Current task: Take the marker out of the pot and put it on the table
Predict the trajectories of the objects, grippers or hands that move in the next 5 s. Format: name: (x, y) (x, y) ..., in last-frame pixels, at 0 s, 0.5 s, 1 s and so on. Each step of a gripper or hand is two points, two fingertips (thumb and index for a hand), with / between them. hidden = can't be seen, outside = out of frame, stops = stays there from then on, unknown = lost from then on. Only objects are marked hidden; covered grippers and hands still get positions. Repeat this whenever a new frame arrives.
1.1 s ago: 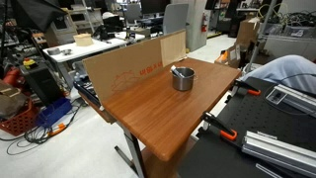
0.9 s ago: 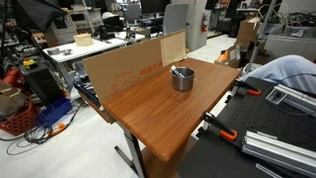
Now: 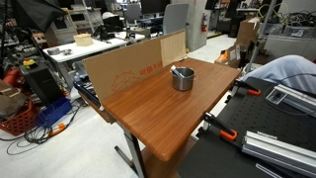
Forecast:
human hand: outside outside outside (305, 18)/(299, 20) (294, 25)/(289, 26) (289, 28)/(284, 30) (286, 32)/(281, 33) (286, 33)/(280, 35) (286, 34)/(280, 36) (289, 28)/(283, 29) (293, 16)/(287, 17)
gripper: (229, 18)/(212, 10) (229, 20)/(211, 14) (222, 35)/(204, 32) (213, 46)/(196, 48) (200, 52)/(186, 58) (190, 58)/(176, 64) (186, 62)/(172, 68) (185, 66)/(171, 71) (180, 68)/(175, 70) (179, 68)/(176, 69) (174, 63)/(171, 64)

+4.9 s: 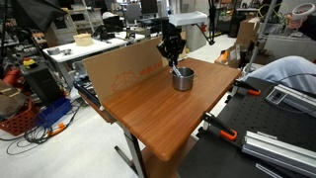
white marker with black cap: (179, 74) (183, 55) (194, 48) (199, 53) (200, 62) (201, 69) (200, 72) stops
human hand: (293, 17)/(287, 17) (294, 14)/(287, 16) (290, 22)/(284, 25) (286, 31)/(281, 34) (284, 38)/(278, 42) (282, 44)/(276, 47) (281, 44)/(276, 48) (282, 44)/(276, 48) (287, 33)/(281, 37) (293, 20)/(287, 23) (297, 12)/(291, 15)
gripper: (175, 65)/(172, 66) (180, 46)/(176, 46) (194, 36)/(190, 36) (200, 49)/(196, 49) (199, 58)/(196, 58) (201, 64)/(197, 64) (200, 68)/(197, 68) (203, 66)/(191, 66) (204, 63)/(188, 63) (197, 46)/(181, 46) (194, 25)/(175, 23)

